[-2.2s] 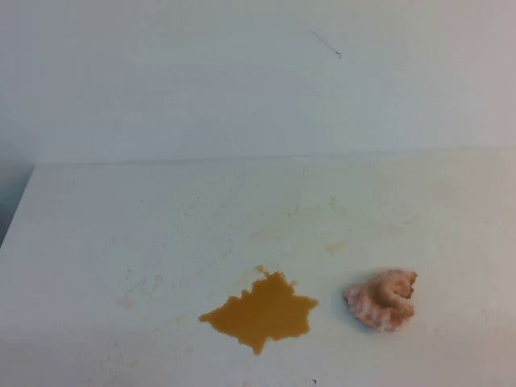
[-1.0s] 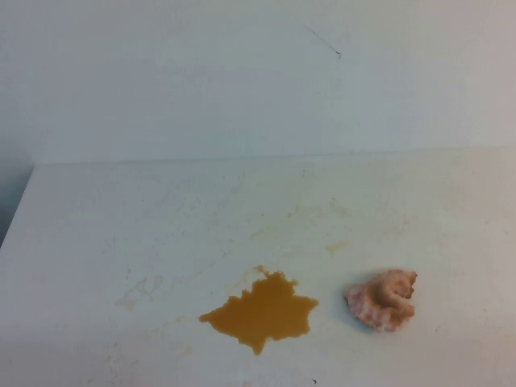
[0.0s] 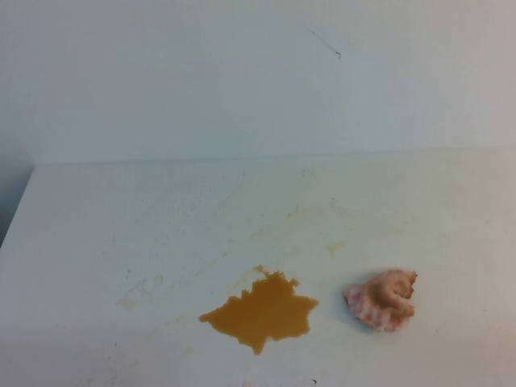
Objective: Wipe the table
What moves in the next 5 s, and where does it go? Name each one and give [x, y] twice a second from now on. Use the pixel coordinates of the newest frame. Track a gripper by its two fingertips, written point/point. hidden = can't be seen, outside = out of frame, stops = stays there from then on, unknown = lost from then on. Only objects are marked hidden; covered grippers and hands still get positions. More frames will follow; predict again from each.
pink and white cloth: [382, 300] [382, 300] [382, 300] [382, 300] [382, 300] [382, 300] [382, 301] [382, 302] [380, 300] [360, 289] [328, 295]
black robot gripper: outside outside outside outside outside [455, 265]/[449, 252] [419, 280]/[408, 268] [373, 299]/[357, 289] [366, 295]/[345, 287] [350, 279]/[330, 269] [319, 286]/[303, 269]

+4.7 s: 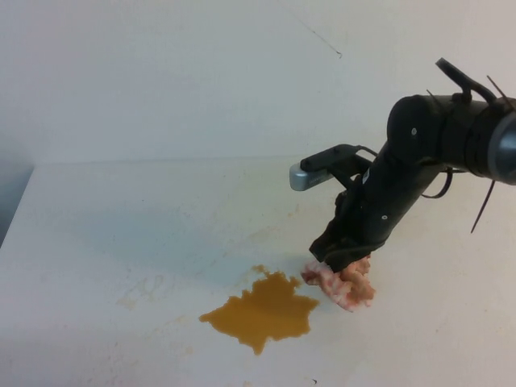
pink and white cloth: [340, 281] [319, 304] [289, 320] [249, 284] [216, 315] [232, 310] [257, 291] [275, 243] [302, 259] [268, 308] [254, 327]
black robot gripper: [333, 269]/[316, 256] [309, 297]/[294, 277] [278, 314]/[263, 294] [244, 273]/[233, 252] [209, 304]/[196, 286] [225, 302]/[208, 289] [252, 285]/[232, 275] [270, 232]/[253, 222] [295, 253]/[277, 239] [258, 304]/[239, 290] [239, 327]/[222, 316]

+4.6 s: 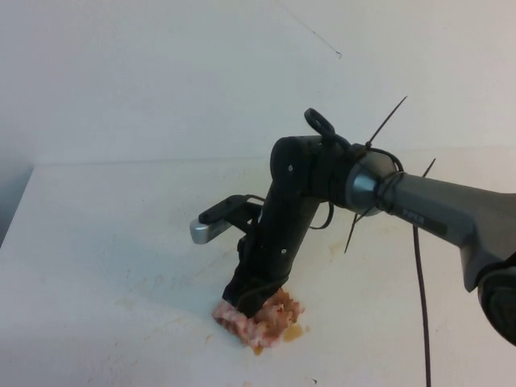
pink and white cloth: [258, 318] [253, 329] [249, 340] [256, 337] [282, 316] [308, 295] [313, 287] stops
black robot gripper: [247, 314]/[228, 302] [237, 330]/[220, 320] [227, 346]/[212, 338] [235, 344]/[220, 337] [270, 315]/[252, 310] [306, 286]/[284, 283] [317, 266]/[293, 266] [338, 236]/[325, 226] outside outside outside

